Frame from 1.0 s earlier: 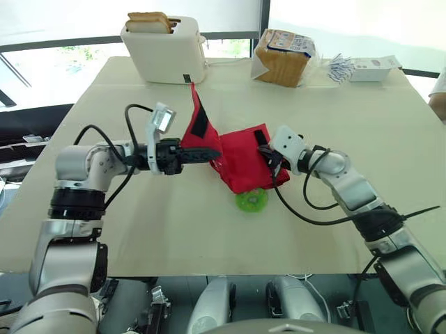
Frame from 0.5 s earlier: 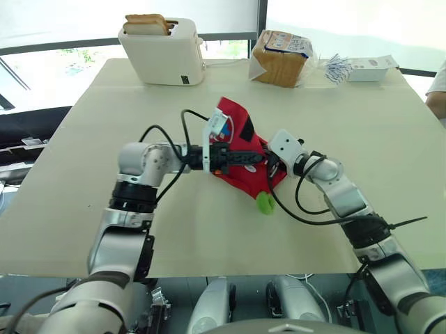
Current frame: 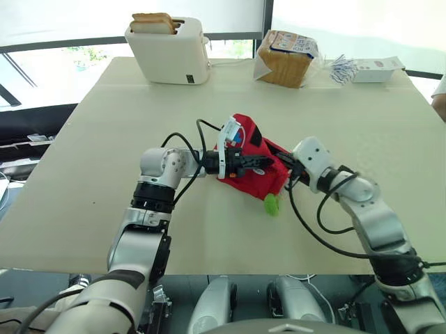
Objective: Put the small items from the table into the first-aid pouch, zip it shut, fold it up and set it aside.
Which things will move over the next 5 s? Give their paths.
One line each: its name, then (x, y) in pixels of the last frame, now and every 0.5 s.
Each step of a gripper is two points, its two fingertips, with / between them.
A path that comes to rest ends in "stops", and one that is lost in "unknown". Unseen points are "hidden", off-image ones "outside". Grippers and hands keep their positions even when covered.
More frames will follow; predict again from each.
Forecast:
red first-aid pouch: (252, 157) (256, 157) (257, 157) (256, 157) (253, 156) (250, 158) (249, 160) (290, 159) (341, 156) (346, 164) (350, 166)
left gripper: (274, 162)/(272, 159) (279, 160)/(277, 157) (282, 162)/(279, 159) (284, 167)/(280, 162) (277, 169)/(272, 161) (249, 165)/(242, 150) (231, 172)/(226, 153) (234, 175)/(231, 155) (243, 177)/(241, 157) (251, 174)/(249, 153) (252, 175)/(250, 154)
right gripper: (275, 154)/(277, 152) (277, 174)/(280, 171) (274, 169)/(277, 165) (266, 147)/(269, 144) (262, 135)/(265, 132) (265, 147)/(271, 141) (260, 151)/(265, 147) (300, 159)/(304, 155) (352, 168)/(354, 164) (352, 190)/(356, 186) (370, 178)/(373, 175)

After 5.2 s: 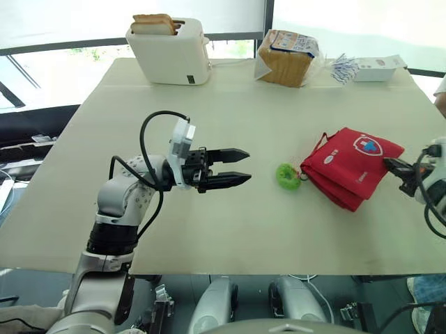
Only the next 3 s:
red first-aid pouch: (351, 166) (358, 162) (365, 157) (372, 152) (389, 147) (406, 141) (420, 137)
left gripper: (252, 176)/(250, 155) (253, 174)/(251, 153) (255, 172)/(252, 151) (256, 170)/(254, 148) (263, 166)/(257, 142) (269, 162)/(260, 136) (275, 159)/(263, 131)
right gripper: (383, 161)/(385, 159) (381, 163)/(383, 160) (378, 165)/(381, 161) (376, 166)/(379, 163) (384, 159)/(401, 154) (392, 151)/(422, 145) (398, 145)/(439, 138)

